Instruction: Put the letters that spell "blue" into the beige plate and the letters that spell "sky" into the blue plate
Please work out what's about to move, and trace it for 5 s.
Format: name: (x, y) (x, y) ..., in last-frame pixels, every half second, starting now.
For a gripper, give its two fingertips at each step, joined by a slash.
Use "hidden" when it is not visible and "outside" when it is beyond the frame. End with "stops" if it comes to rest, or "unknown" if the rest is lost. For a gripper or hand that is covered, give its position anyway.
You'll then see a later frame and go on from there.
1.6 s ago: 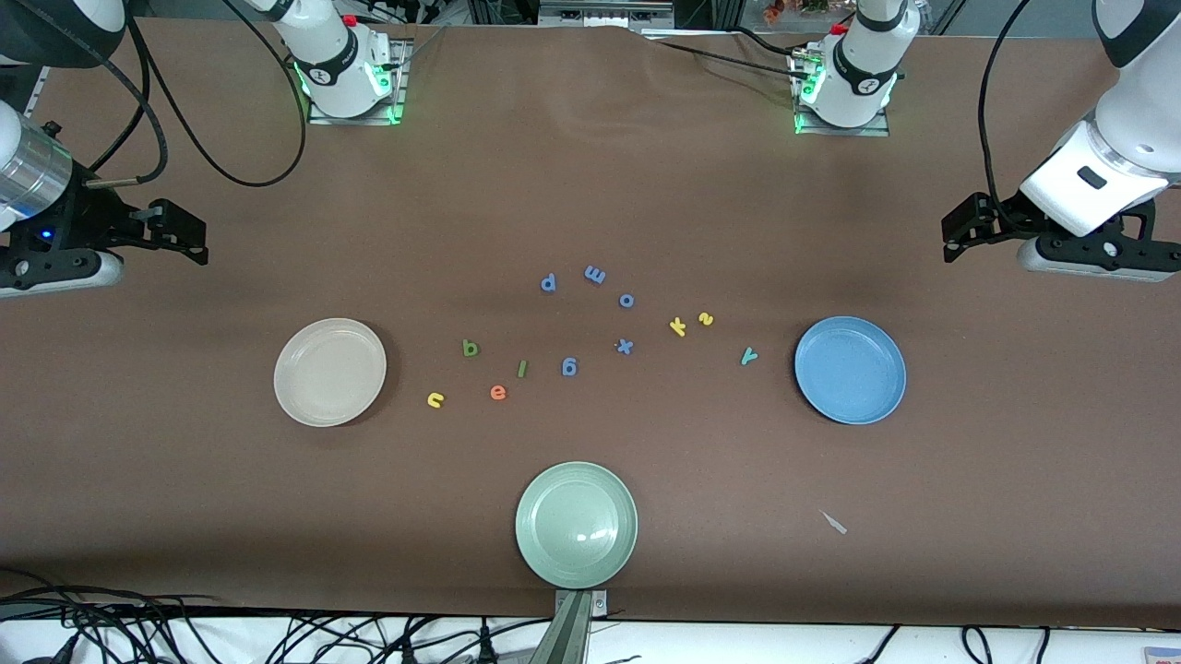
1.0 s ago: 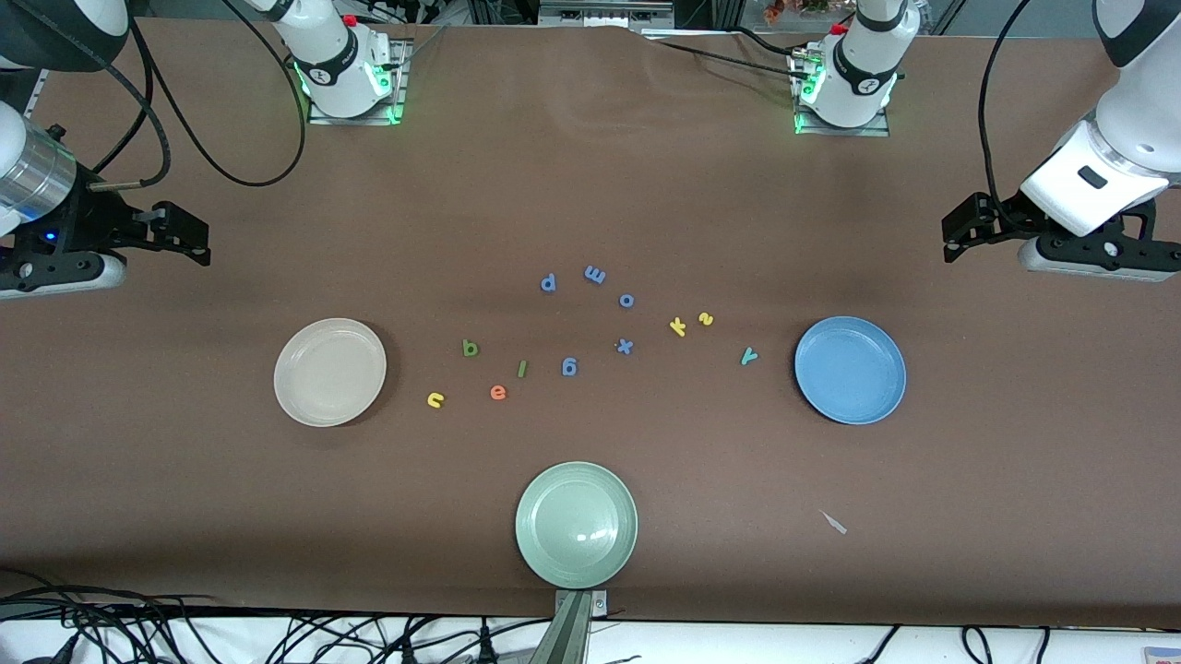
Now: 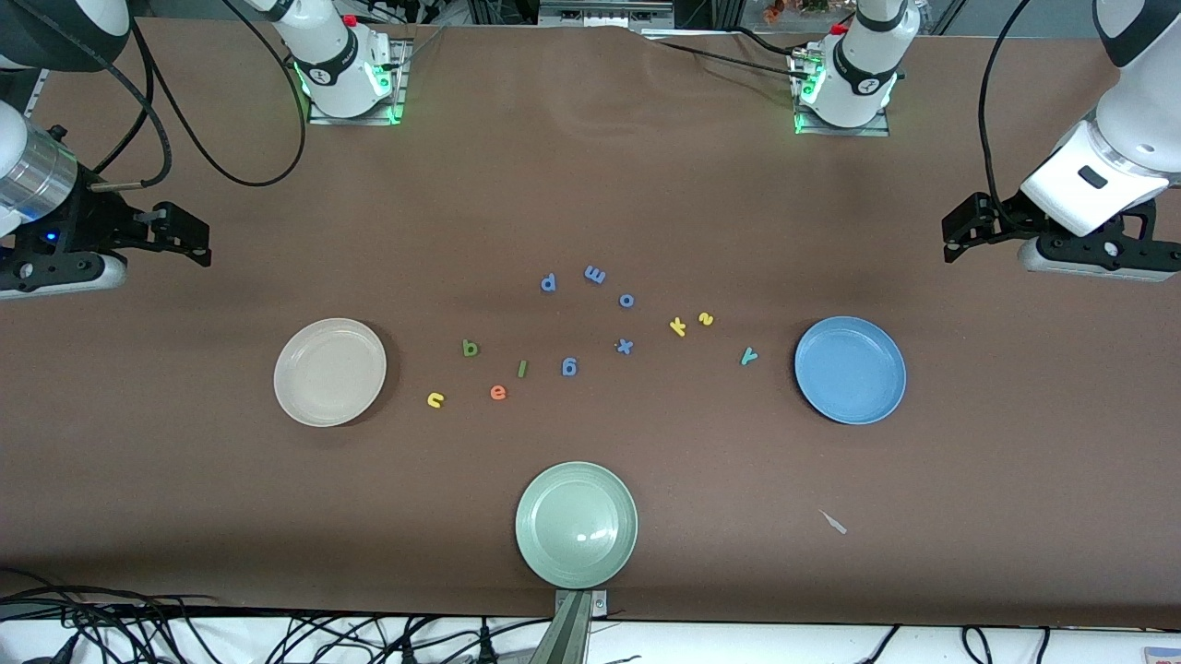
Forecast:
robot's left gripper: (949, 255)/(1025, 263) (949, 255)/(1025, 263) (949, 255)/(1025, 263) (949, 255)/(1025, 263) (949, 255)/(1025, 263) (949, 255)/(1025, 263) (949, 255)/(1025, 263) (949, 255)/(1025, 263) (949, 255)/(1025, 263) (942, 255)/(1018, 264) (857, 282)/(922, 297)

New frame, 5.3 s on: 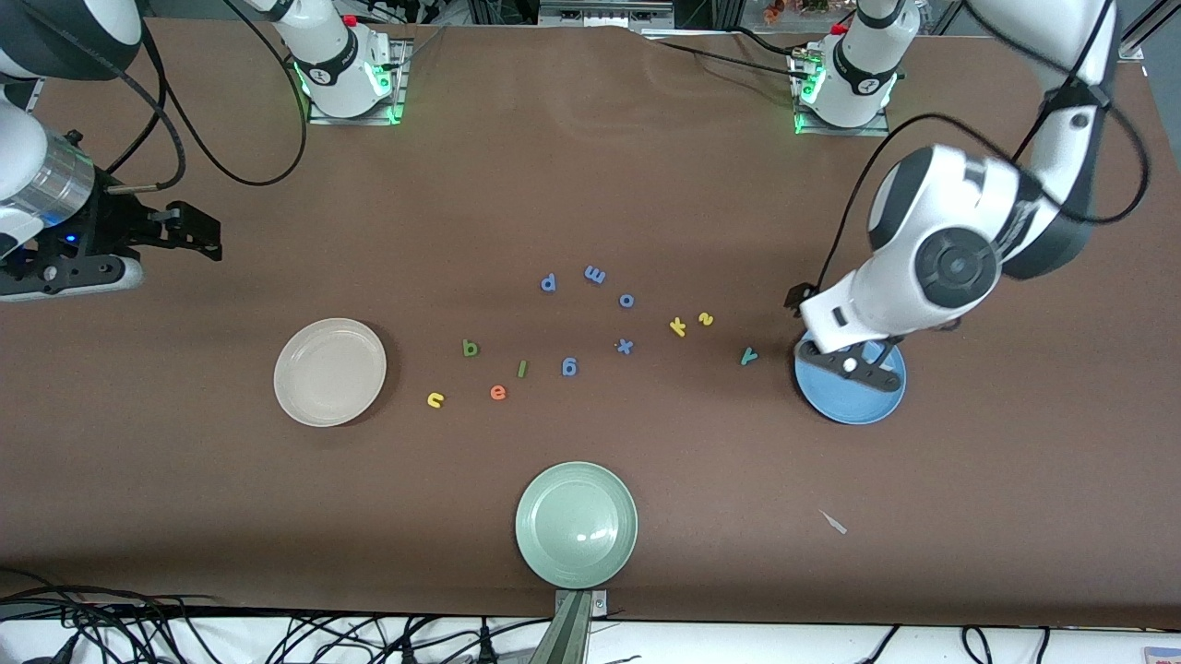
yellow letter u: (436, 398) (436, 398) (436, 398) (436, 398) (436, 398) (436, 398) (436, 398) (436, 398) (436, 398) (431, 394) (353, 369)
teal letter y: (749, 356) hidden hidden hidden hidden hidden hidden hidden (834, 378) stops
robot's left gripper: (798, 313)/(855, 335) (749, 342)/(790, 376) (730, 346)/(765, 378) (734, 346)/(761, 372) (741, 352)/(749, 360) (743, 351)/(747, 356) (789, 365)/(794, 370) (824, 365)/(843, 384) (750, 337)/(792, 368) (696, 324)/(745, 331) (682, 326)/(725, 313)
robot's right gripper: (143, 262)/(217, 254) (148, 271)/(222, 262) (195, 318)/(261, 310) (229, 336)/(290, 327) (318, 365)/(375, 362) (404, 374)/(453, 379) (418, 386)/(465, 391) (414, 393)/(458, 397) (425, 397)/(447, 399) (427, 394)/(441, 395) (343, 368)/(359, 366)

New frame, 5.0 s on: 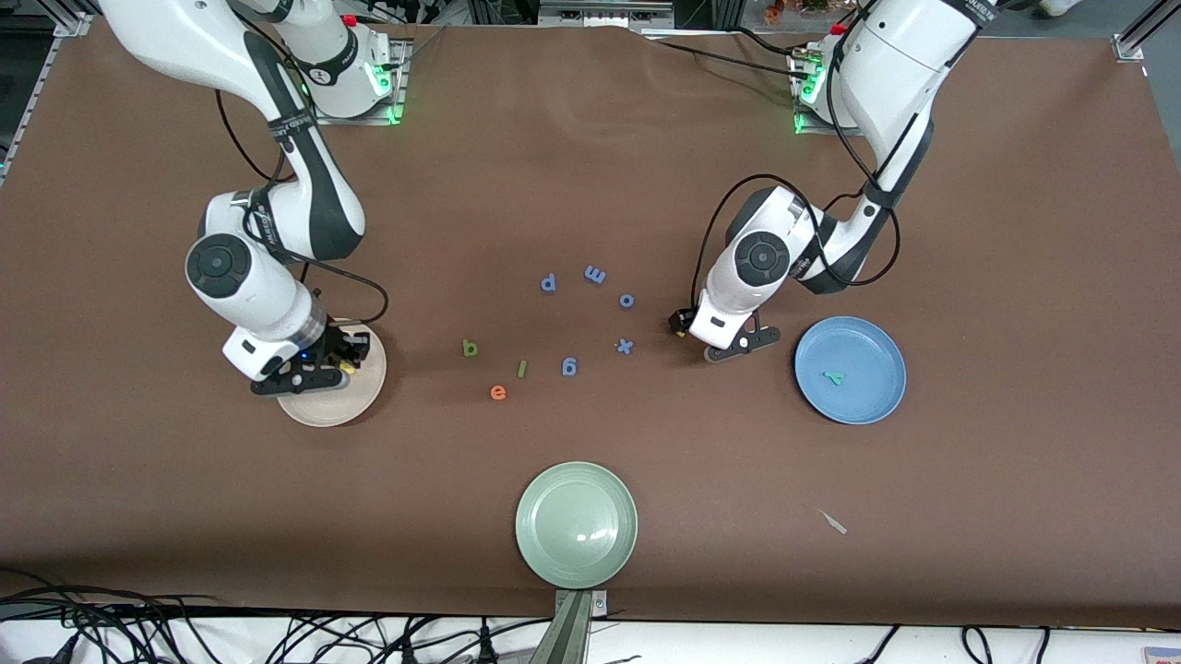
yellow letter u: (347, 367) (362, 347) stops
green letter b: (471, 347) (471, 347) (471, 347) hidden hidden hidden hidden (328, 380) stops
orange letter e: (498, 393) (498, 393) (498, 393) (498, 393) (498, 393) (498, 393) (498, 393) (498, 393) (498, 393) (497, 393) (454, 399)
robot's left gripper: (681, 326)/(724, 313) (685, 329)/(724, 312) (699, 329)/(724, 316) (692, 323)/(715, 311) (698, 324)/(708, 319) (742, 336)/(753, 332) (827, 359)/(841, 358) (764, 343)/(812, 345) (683, 326)/(731, 318) (656, 331)/(695, 320) (668, 332)/(681, 328)
robot's right gripper: (340, 365)/(356, 364) (338, 343)/(370, 338) (424, 342)/(459, 341) (463, 353)/(494, 350) (470, 355)/(483, 354) (388, 369)/(403, 365) (313, 376)/(339, 366) (421, 386)/(461, 378) (472, 396)/(510, 394) (484, 397)/(504, 396) (440, 403)/(456, 400)

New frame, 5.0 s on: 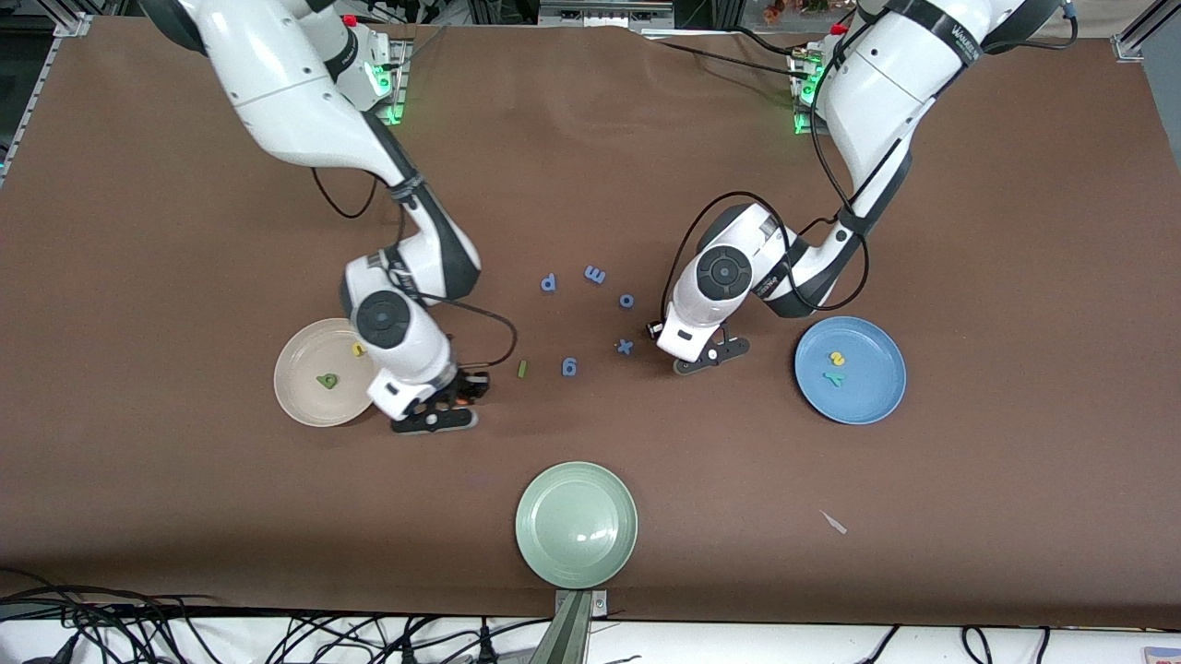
orange letter e: (460, 400) (393, 383) (326, 365) (304, 360) (304, 360) (304, 360) (304, 360) hidden (304, 360) stops
green letter l: (522, 369) (522, 369) (522, 369) (522, 369) (522, 369) (522, 369) hidden (317, 349) stops
robot's left gripper: (667, 333)/(682, 327) (672, 332)/(683, 328) (759, 347)/(772, 346) (841, 364)/(857, 365) (831, 369)/(883, 374) (842, 358)/(907, 366) (893, 321)/(966, 324) (941, 297)/(1012, 295) (956, 266)/(1026, 265) stops
robot's right gripper: (451, 401)/(467, 400) (320, 370)/(337, 365) (385, 350)/(428, 345) (485, 367)/(524, 372) (505, 363)/(531, 368) (514, 365)/(524, 366) (448, 372)/(453, 372) (299, 332)/(320, 328) (251, 301)/(312, 289) (190, 251)/(262, 238) (152, 247)/(226, 235)

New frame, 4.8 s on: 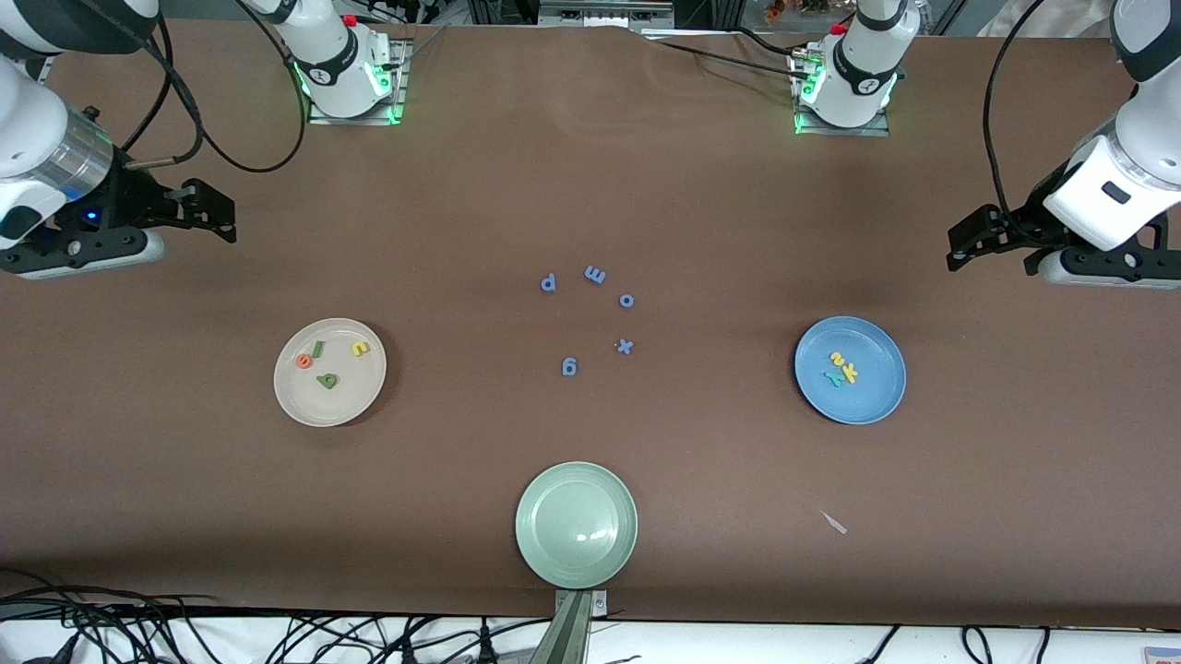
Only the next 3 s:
robot's right gripper: (156, 248)/(229, 236) (150, 246)/(224, 234) (133, 239)/(210, 227) (128, 244)/(206, 231) stops

